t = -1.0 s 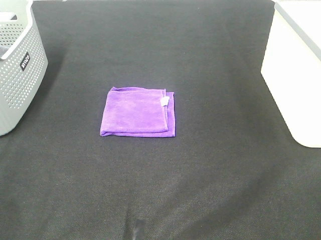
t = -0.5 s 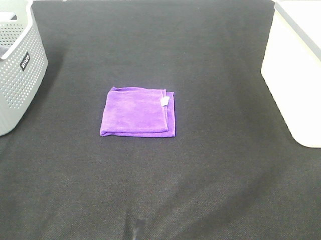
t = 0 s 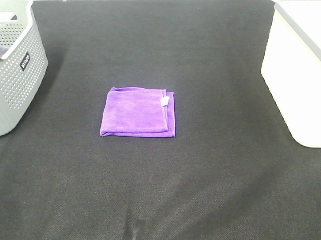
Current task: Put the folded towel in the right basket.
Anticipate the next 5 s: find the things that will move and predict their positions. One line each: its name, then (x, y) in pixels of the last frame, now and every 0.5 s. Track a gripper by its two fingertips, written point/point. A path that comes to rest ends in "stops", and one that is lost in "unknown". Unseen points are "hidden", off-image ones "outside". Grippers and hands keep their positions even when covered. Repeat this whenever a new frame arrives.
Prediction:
black robot gripper: outside outside outside outside outside outside outside (165, 70)/(199, 85) (162, 80)/(194, 94) (157, 96)/(187, 109) (131, 105)/(161, 109)

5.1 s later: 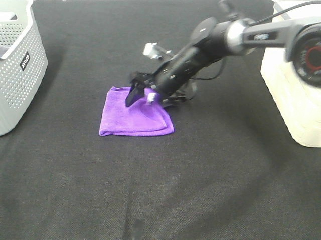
folded purple towel: (135, 113) (137, 118) (205, 86) (277, 52) hidden hidden hidden hidden hidden hidden hidden
black robot gripper: (127, 106)/(157, 109) (136, 115)/(142, 114) outside outside outside outside outside outside outside outside outside

